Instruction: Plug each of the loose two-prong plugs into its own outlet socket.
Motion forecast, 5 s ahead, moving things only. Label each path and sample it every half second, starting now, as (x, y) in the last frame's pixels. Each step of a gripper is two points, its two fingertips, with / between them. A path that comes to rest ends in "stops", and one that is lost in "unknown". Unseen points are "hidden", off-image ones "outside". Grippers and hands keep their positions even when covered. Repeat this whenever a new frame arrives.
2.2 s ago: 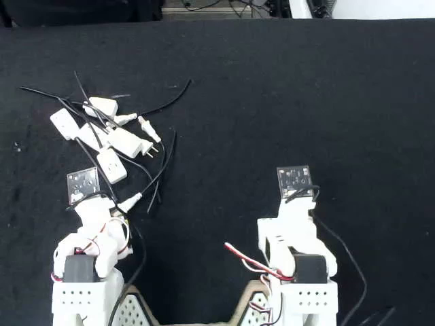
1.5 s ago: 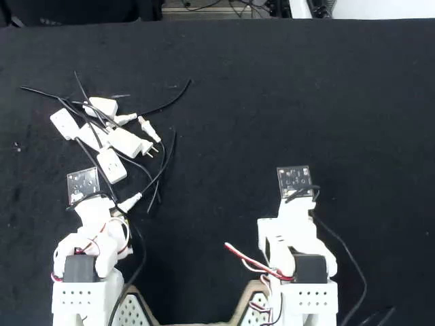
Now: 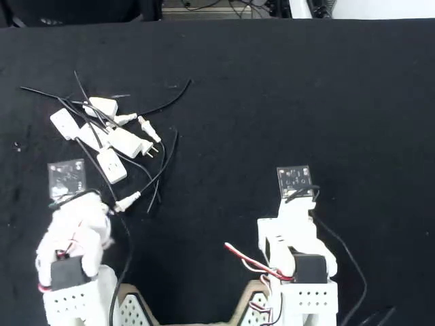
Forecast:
white socket with black cord: (124, 142) (127, 137) (129, 131) (131, 126) (130, 124) (129, 126) stops
white socket with black cord: (94, 137) (94, 137) (94, 137) (94, 137) (94, 137) (94, 137) (86, 141) (73, 151) hidden hidden hidden
white two-prong plug with black cord: (126, 202) (126, 202) (126, 201) (125, 201) (125, 201) (125, 201) (125, 202) (120, 208) (108, 218) (97, 225) (97, 225)
left gripper: (77, 200)/(87, 200) (83, 178)/(104, 176) (89, 156)/(121, 152) (95, 134)/(138, 128) (91, 131)/(132, 123) (89, 131)/(128, 122) (73, 140)/(106, 132) (58, 146)/(82, 142) outside outside (0, 178)/(21, 160)

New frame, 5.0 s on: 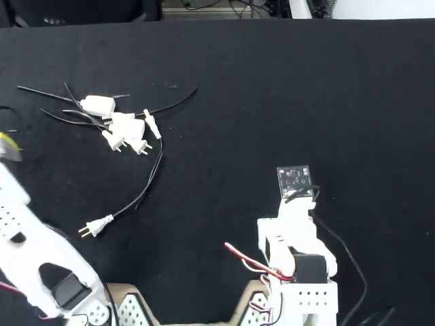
white socket with black cord: (127, 128) (127, 128) (127, 128) (113, 139) (82, 161) (51, 176) stops
white two-prong plug with black cord: (97, 225) (97, 225) (97, 225) (97, 225) (97, 225) (97, 225) (97, 225) (97, 225) (97, 225) (94, 223) (88, 219)
white two-prong plug with black cord: (120, 117) (120, 117) (120, 117) (120, 117) (120, 117) (120, 117) (120, 117) (120, 117) (120, 117) (103, 122) (76, 129)
white two-prong plug with black cord: (152, 125) (152, 125) (152, 125) (152, 125) (152, 125) (152, 125) (152, 125) (152, 125) (152, 125) (119, 132) (65, 144)
white two-prong plug with black cord: (138, 145) (138, 145) (138, 145) (121, 157) (93, 178) hidden (36, 200) stops
white two-prong plug with black cord: (113, 141) (113, 141) (113, 141) (113, 141) hidden hidden hidden (21, 180) (21, 180) hidden hidden
left gripper: (0, 178)/(21, 160) (43, 155)/(72, 142) (87, 132)/(124, 123) (87, 135)/(114, 128) (60, 147)/(70, 144) (29, 156)/(44, 153) (54, 151)/(94, 148) (115, 142)/(152, 139) (133, 138)/(166, 134) (110, 142)/(132, 139) (66, 146)/(75, 144)

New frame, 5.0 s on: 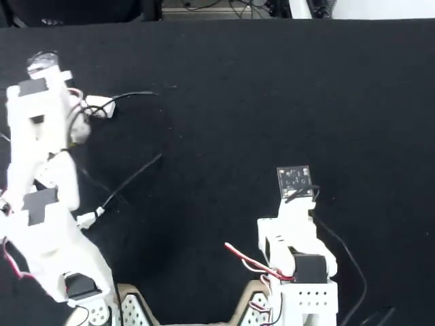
white socket with black cord: (98, 106) (98, 106) (98, 106) (98, 106) (98, 106) (98, 106) (96, 105) (95, 104) (95, 104) hidden (73, 97)
white two-prong plug with black cord: (88, 219) (99, 228) stops
white two-prong plug with black cord: (76, 129) (80, 136) (80, 136) (80, 136) (80, 136) (80, 136) (80, 136) (80, 136) (80, 136) (73, 141) hidden
white two-prong plug with black cord: (65, 144) hidden (20, 163) (20, 164) (20, 165) (20, 165) (20, 165) (20, 165) (20, 165) (20, 165) hidden
left gripper: (66, 146)/(75, 144) (30, 167)/(41, 163) (19, 156)/(44, 147) (50, 148)/(74, 140) (77, 141)/(98, 132) (81, 137)/(103, 121) (79, 137)/(108, 130) (74, 130)/(104, 133) (73, 127)/(101, 133) (72, 132)/(88, 137) (51, 135)/(60, 138)
right gripper: (282, 202)/(292, 201) (282, 202)/(292, 201) (271, 175)/(288, 172) (263, 145)/(285, 137) (245, 133)/(272, 123) (228, 146)/(257, 138) stops

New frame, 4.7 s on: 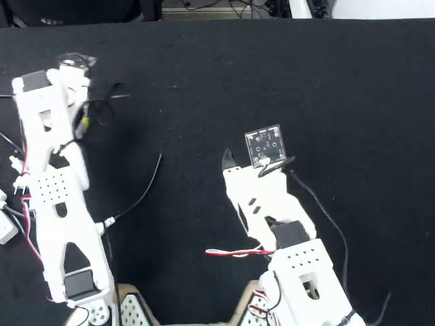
white socket with black cord: hidden (73, 97) (73, 97) (73, 97) (73, 97) (73, 97) (76, 100) (91, 112) (106, 124) (125, 137) (136, 142)
white two-prong plug with black cord: (68, 144) hidden hidden (7, 196) hidden hidden hidden hidden (5, 197) stops
left gripper: (71, 134)/(79, 138) (38, 136)/(47, 139) (21, 161)/(31, 156) (3, 185)/(15, 174) (12, 167)/(24, 152) (27, 138)/(39, 119) (44, 114)/(55, 94) (67, 115)/(77, 103) (91, 117)/(99, 112) (121, 121)/(129, 121) (136, 128)/(151, 129)

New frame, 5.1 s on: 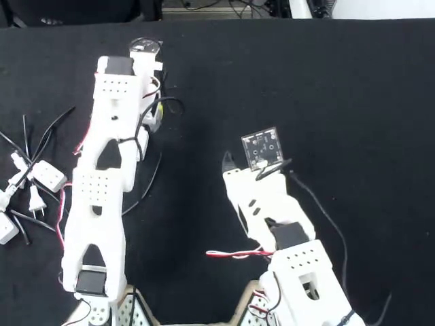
white socket with black cord: (138, 143) (137, 144) (137, 143) (137, 142) (137, 142) (137, 142) (138, 141) (138, 141) (145, 161) (160, 194) (164, 209)
left gripper: (139, 129)/(155, 130) (124, 140)/(139, 143) (120, 147)/(138, 146) (117, 146)/(137, 144) (121, 146)/(147, 143) (125, 145)/(156, 141) (127, 145)/(157, 141) (128, 144)/(154, 141) (137, 159)/(157, 163) (154, 188)/(172, 200) (159, 201)/(175, 217)
right gripper: (227, 151)/(256, 143) (227, 151)/(256, 143) (227, 151)/(256, 143) (224, 152)/(253, 144) (218, 156)/(245, 147) (211, 160)/(238, 149) (211, 160)/(238, 149) (211, 160)/(238, 149) (212, 160)/(239, 149) (221, 157)/(248, 147) (231, 153)/(258, 145)

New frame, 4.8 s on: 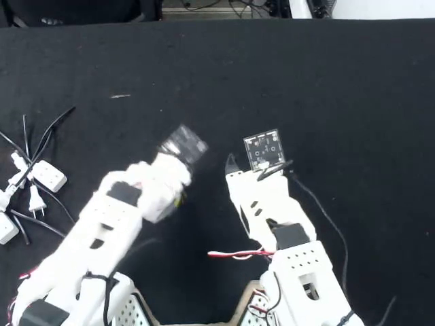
white socket with black cord: (159, 208) (171, 211) (169, 206) (168, 210) (168, 211) (168, 211) (167, 210) (167, 209) (167, 209) (167, 210) (170, 216)
white two-prong plug with black cord: (93, 223) (93, 223) (97, 224) (96, 224) (93, 224) (92, 223) (90, 218) (88, 211) hidden (62, 202) (62, 202)
left gripper: (155, 200)/(173, 213) (165, 204)/(179, 221) (126, 202)/(145, 220) (100, 207)/(119, 219) (79, 203)/(96, 206) (89, 209)/(107, 218) (94, 212)/(110, 224) (74, 202)/(84, 208) (74, 189)/(88, 192) (120, 185)/(141, 191) (145, 201)/(164, 209)
right gripper: (231, 153)/(258, 145) (231, 153)/(258, 145) (231, 153)/(258, 145) (231, 153)/(258, 145) (231, 153)/(258, 145) (231, 153)/(258, 145) (231, 153)/(258, 145) (231, 153)/(258, 145) (232, 153)/(260, 145) (240, 151)/(267, 144) (257, 146)/(284, 143)

